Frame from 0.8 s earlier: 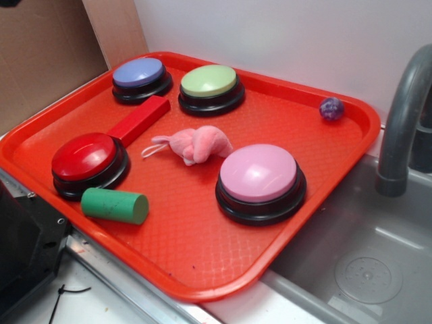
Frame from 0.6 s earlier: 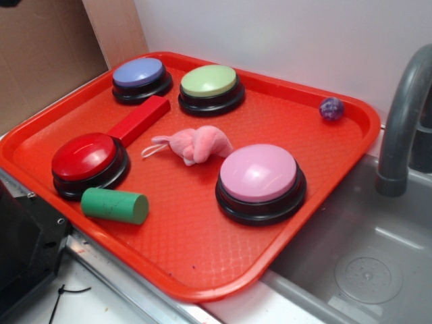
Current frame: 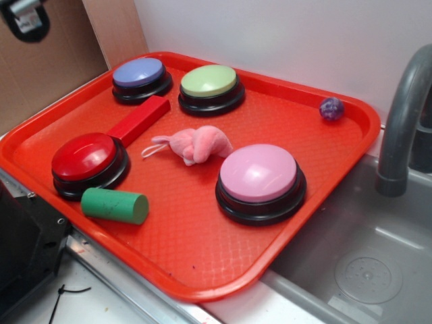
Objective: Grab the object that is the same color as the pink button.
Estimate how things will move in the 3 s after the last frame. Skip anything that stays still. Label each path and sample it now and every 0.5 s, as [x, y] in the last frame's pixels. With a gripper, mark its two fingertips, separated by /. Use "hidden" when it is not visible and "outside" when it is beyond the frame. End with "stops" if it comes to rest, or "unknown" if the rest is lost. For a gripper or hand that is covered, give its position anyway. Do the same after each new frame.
pink plush bunny: [197, 144] [197, 144] [197, 144] [202, 148] [213, 146] [154, 95] [74, 40]
robot's right gripper: [23, 11]/[44, 31] [114, 46]/[104, 75] [179, 91]/[164, 124] [214, 133]/[196, 165] [218, 146]/[205, 168] [163, 101]/[162, 120] [74, 54]/[92, 67]

